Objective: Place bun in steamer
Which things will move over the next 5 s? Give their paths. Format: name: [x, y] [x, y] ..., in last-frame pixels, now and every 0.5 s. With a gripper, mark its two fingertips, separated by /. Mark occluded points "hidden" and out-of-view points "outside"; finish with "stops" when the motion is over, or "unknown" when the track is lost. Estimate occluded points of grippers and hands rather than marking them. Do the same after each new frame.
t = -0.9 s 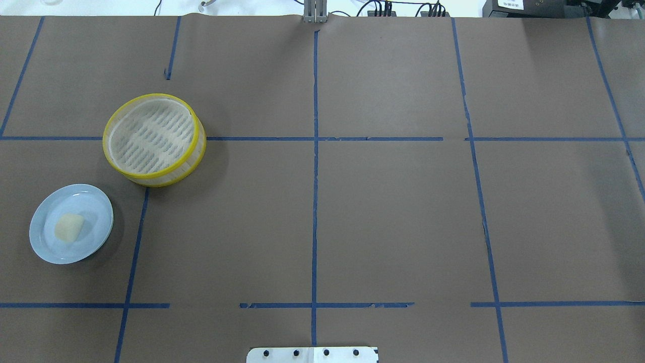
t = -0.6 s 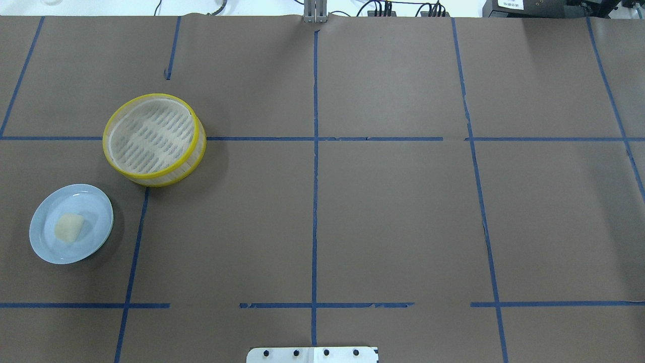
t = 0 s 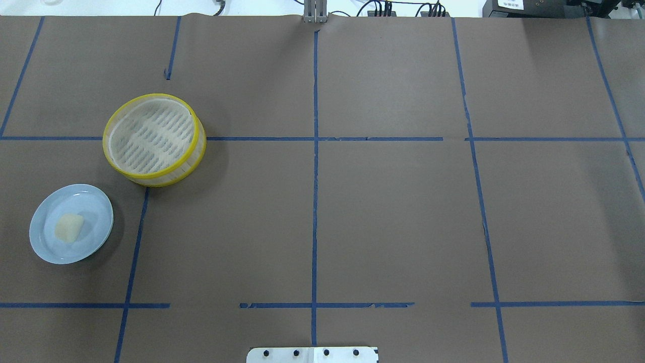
white bun: [68, 228] [68, 228] [68, 228] [68, 228] [68, 228] [67, 228] [77, 210] [99, 173] [125, 131] [136, 136] [147, 141]
robot's left gripper: outside outside/[4, 145] [32, 181]/[69, 184] [56, 216]/[93, 218] [55, 219]/[89, 222] [61, 221]/[82, 223] [74, 214]/[83, 214] [100, 151]/[110, 151] [125, 127]/[136, 126] [149, 141]/[160, 140] [156, 147]/[169, 146]

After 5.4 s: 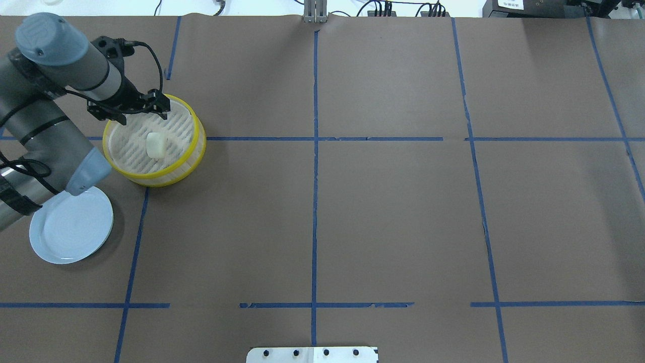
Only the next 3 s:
robot's left gripper: [123, 119]/[160, 115] outside/[2, 60] outside outside outside stops

